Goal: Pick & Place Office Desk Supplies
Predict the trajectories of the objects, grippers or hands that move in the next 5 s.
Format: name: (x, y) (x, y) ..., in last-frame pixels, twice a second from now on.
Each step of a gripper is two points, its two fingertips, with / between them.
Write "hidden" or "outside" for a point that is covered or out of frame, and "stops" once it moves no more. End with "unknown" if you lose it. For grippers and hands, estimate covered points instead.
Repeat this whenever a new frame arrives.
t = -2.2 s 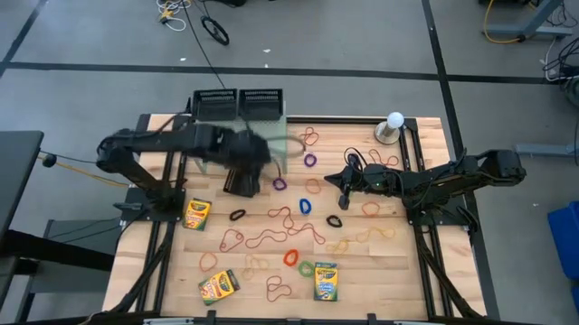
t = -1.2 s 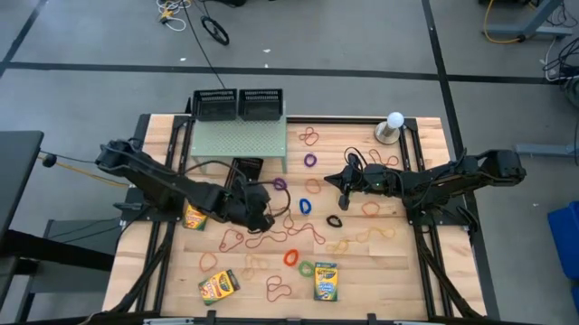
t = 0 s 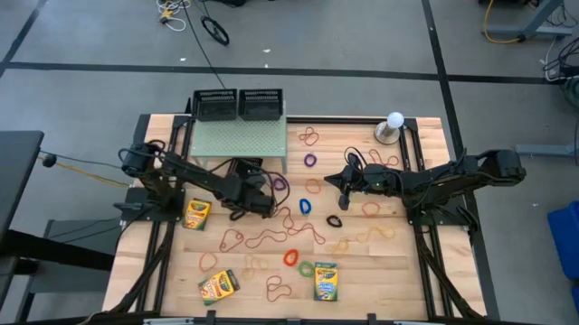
black plastic basket: (243, 178) (249, 183) (254, 191) (255, 200) (255, 200) (255, 200) (255, 200) (255, 200) (255, 201) (253, 199) (245, 165)
robot's left gripper: (252, 185)/(258, 190) (251, 196)/(252, 197) (242, 214)/(242, 215) (240, 214)/(240, 219) (245, 200)/(245, 208) (253, 185)/(254, 188) (266, 203)/(266, 204) (261, 208)/(261, 215) (258, 212)/(258, 217) (260, 214)/(260, 215) (247, 176)/(248, 177)

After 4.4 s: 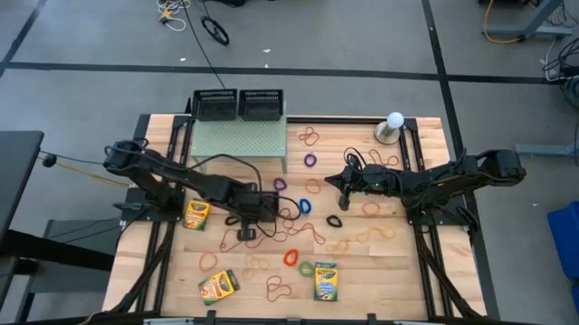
black plastic basket: (255, 206) (247, 171) (242, 150) (240, 147) (236, 139) stops
robot's left gripper: (259, 217)/(259, 218) (250, 184)/(250, 185) (244, 166)/(244, 167) (243, 165)/(244, 166) (239, 151)/(239, 152) (239, 147)/(240, 148) (240, 150)/(240, 151) (240, 151)/(240, 153) (238, 145)/(238, 151) (236, 142)/(237, 147) (260, 179)/(260, 180)

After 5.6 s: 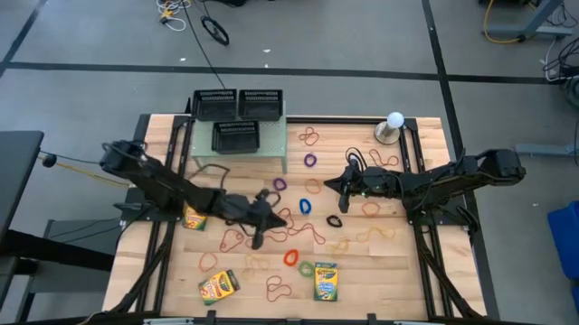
black hair tie: (334, 221) (334, 221) (333, 221) (331, 217) (325, 210) (315, 196) (305, 144) (294, 117) (279, 111) (271, 108) (271, 108)
robot's left gripper: (288, 223)/(288, 224) (295, 216)/(295, 217) (298, 216)/(298, 217) (299, 214)/(299, 215) (300, 212)/(301, 214) (300, 208)/(301, 211) (290, 205)/(290, 206) (283, 202)/(283, 203) (283, 204)/(283, 204) stops
robot's right gripper: (324, 183)/(324, 183) (336, 204)/(337, 203) (340, 220)/(345, 215) (336, 220)/(338, 218) (333, 212)/(334, 210) (318, 194)/(320, 192) (312, 137)/(314, 136) (287, 97)/(288, 95) (272, 96)/(273, 94) (270, 99)/(272, 94) (286, 100)/(287, 98)

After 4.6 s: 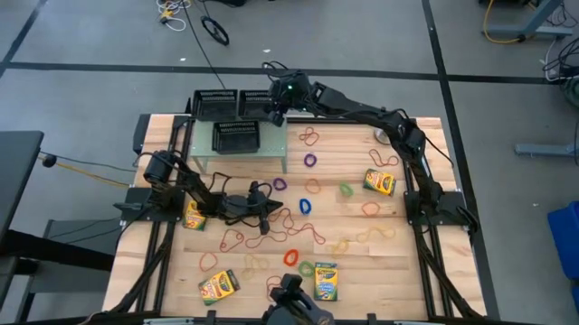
robot's left gripper: (283, 204)/(283, 204) (283, 207)/(284, 208) (284, 207)/(284, 207) (297, 223)/(297, 223) (290, 236)/(290, 236) (247, 242)/(248, 247) (243, 236)/(245, 243) (243, 236)/(244, 243) (241, 239)/(242, 246) (238, 235)/(240, 242) (240, 235)/(240, 235)
robot's right gripper: (270, 99)/(273, 94) (288, 103)/(288, 102) (308, 138)/(308, 138) (319, 176)/(319, 175) (320, 177)/(320, 176) (320, 177)/(320, 176) (320, 177)/(320, 176) (322, 169)/(322, 168) stops

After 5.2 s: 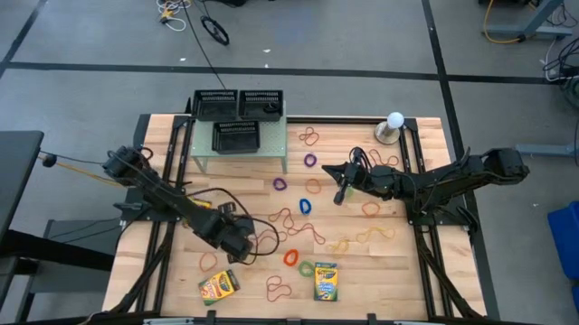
red rubber band: hidden (232, 241) hidden hidden hidden hidden (247, 148) (231, 99) (222, 104) (223, 109) (223, 109)
robot's left gripper: (244, 232)/(244, 232) (245, 211)/(245, 211) (240, 226)/(241, 232) (240, 231)/(240, 241) (241, 237)/(241, 238) (252, 210)/(252, 210) (245, 131)/(245, 132) (224, 88)/(224, 88) (219, 93)/(219, 93) (215, 102)/(218, 104) (208, 103)/(212, 107)

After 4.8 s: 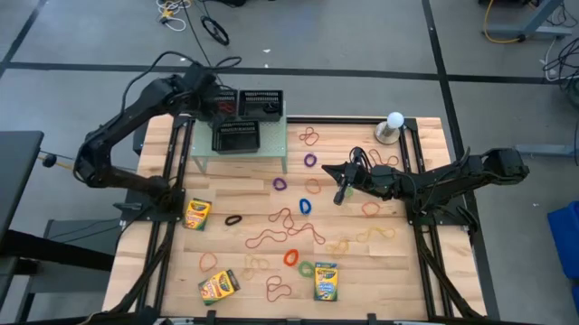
robot's left gripper: (210, 104)/(215, 109) (207, 109)/(209, 111) (232, 155)/(232, 156) (253, 180)/(254, 181) (270, 211)/(270, 211) (288, 225)/(288, 225) (287, 219)/(287, 220) (287, 210)/(287, 210) (287, 203)/(287, 204) stops
robot's right gripper: (322, 167)/(322, 166) (322, 167)/(322, 166) (322, 167)/(322, 166) (322, 167)/(322, 166) (319, 174)/(319, 174) (317, 180)/(318, 179) (315, 192)/(315, 191) (325, 199)/(325, 199) (341, 210)/(341, 209) (348, 246)/(350, 239) (345, 254)/(343, 245)

